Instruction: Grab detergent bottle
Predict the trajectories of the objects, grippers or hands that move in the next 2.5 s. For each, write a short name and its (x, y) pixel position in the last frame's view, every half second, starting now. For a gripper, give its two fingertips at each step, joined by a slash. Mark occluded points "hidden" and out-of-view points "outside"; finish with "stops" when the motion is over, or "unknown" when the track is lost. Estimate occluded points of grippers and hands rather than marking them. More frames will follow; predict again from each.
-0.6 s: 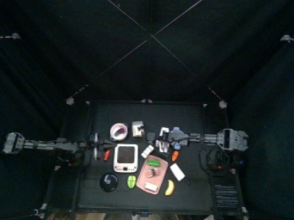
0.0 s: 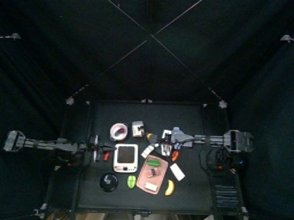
robot's right gripper: (161, 150)/(161, 142) (158, 148)/(161, 140) (154, 145)/(159, 138) (151, 144)/(158, 138) (153, 145)/(159, 139) (154, 144)/(159, 140)

